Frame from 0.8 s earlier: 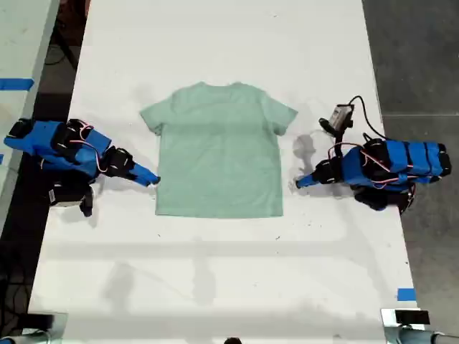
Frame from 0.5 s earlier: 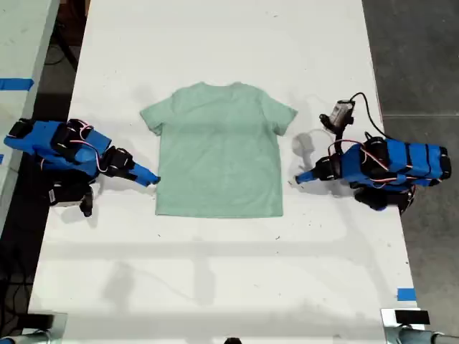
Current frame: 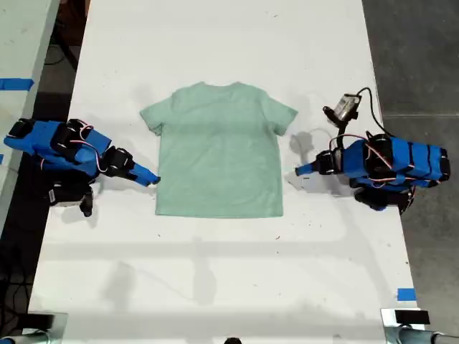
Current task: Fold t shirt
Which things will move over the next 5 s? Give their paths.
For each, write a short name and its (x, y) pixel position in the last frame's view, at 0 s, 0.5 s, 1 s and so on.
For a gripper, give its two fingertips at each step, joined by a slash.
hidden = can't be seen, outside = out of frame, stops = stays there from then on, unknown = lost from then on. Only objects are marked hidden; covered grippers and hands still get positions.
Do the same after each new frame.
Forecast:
robot's right gripper: (300, 170)/(302, 170) (318, 122)/(332, 126) (305, 108)/(319, 111) (281, 99)/(283, 99) (237, 125)/(238, 125) (228, 134)/(238, 133) (282, 125)/(284, 126) (310, 166)/(311, 167) (309, 173)/(313, 174) stops

